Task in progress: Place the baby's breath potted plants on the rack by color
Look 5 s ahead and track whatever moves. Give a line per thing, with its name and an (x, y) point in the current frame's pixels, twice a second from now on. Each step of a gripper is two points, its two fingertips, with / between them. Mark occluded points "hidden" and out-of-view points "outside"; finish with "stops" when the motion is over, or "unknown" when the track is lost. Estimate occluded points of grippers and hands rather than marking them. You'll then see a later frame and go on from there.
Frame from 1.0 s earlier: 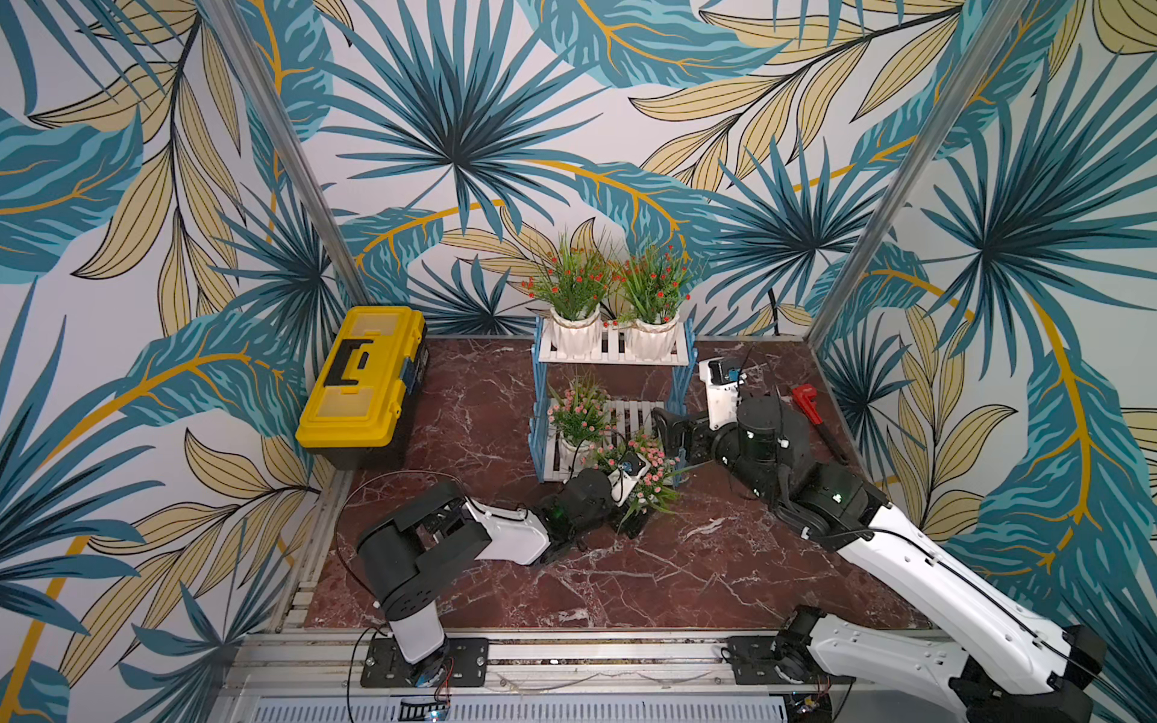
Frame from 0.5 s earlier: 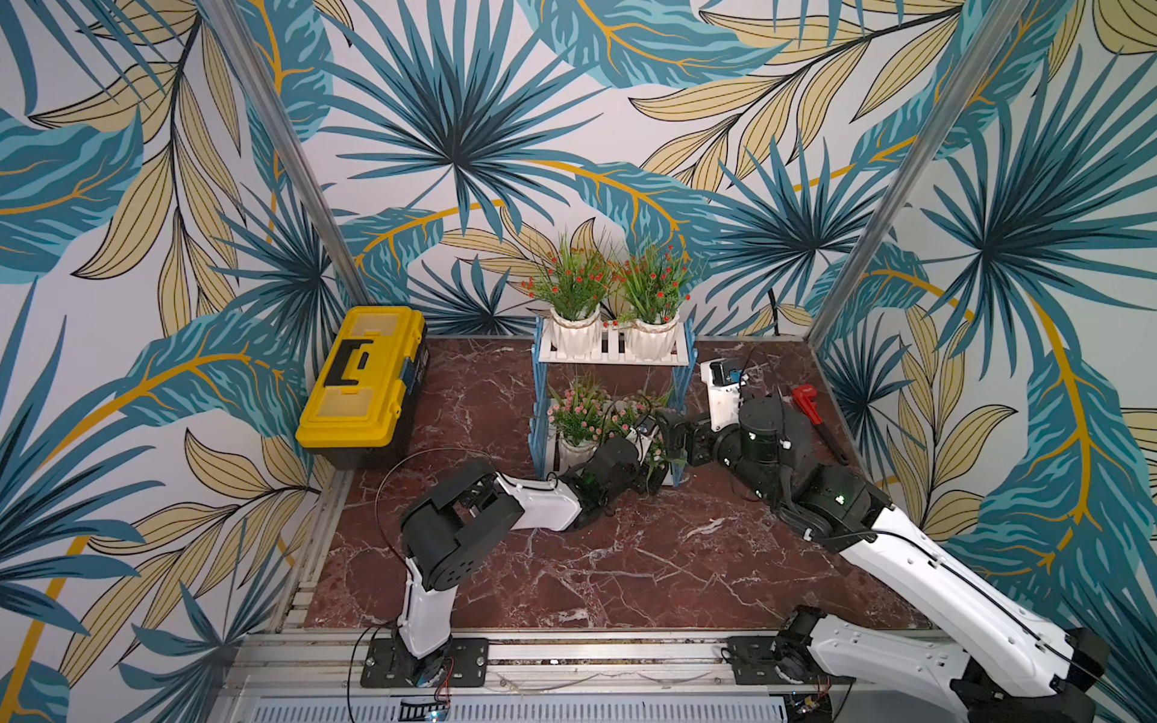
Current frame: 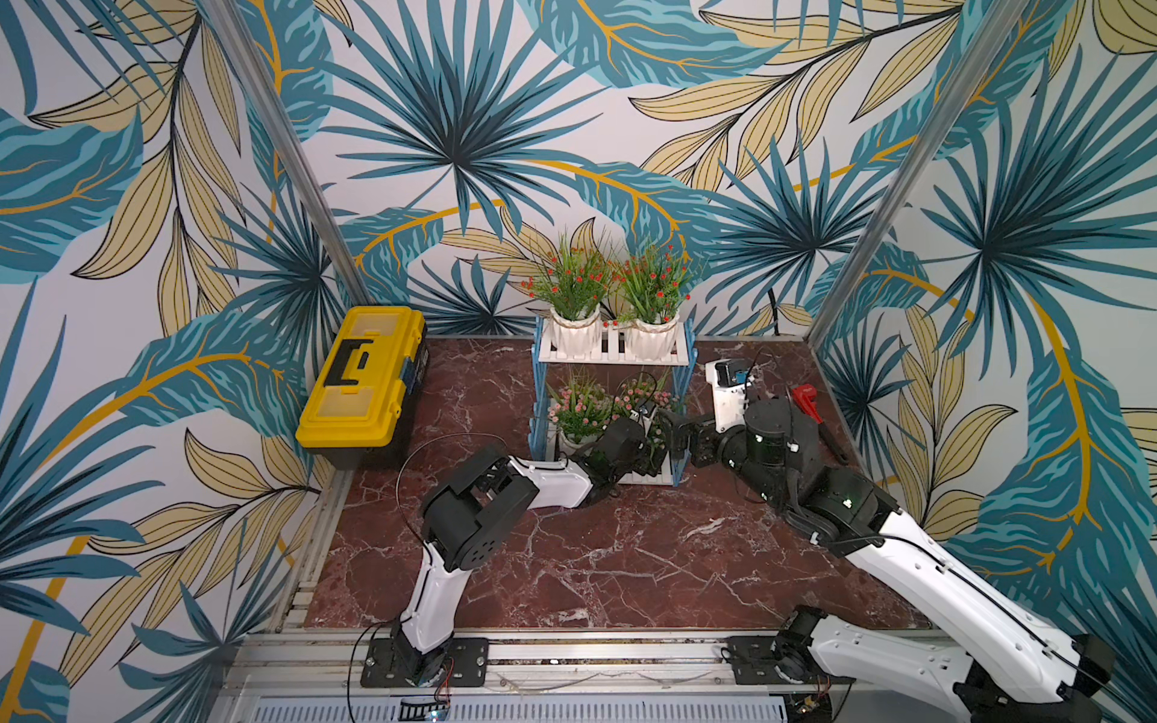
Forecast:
robot's left gripper: (628, 423)/(664, 442) (625, 421)/(660, 440) (626, 421)/(664, 441) (627, 418)/(667, 437) (629, 417)/(671, 438) (615, 414)/(660, 435) (535, 431)/(584, 439) (436, 434)/(485, 425) (441, 444)/(487, 445) (430, 431)/(475, 431) (430, 427)/(476, 426)
robot's right gripper: (660, 413)/(712, 398) (659, 419)/(710, 403) (661, 420)/(712, 405) (664, 424)/(715, 409) (668, 424)/(720, 410) (668, 424)/(720, 411) (696, 409)/(752, 407) (725, 417)/(775, 425) (739, 441)/(787, 448) (734, 433)/(780, 439) (733, 430)/(779, 437)

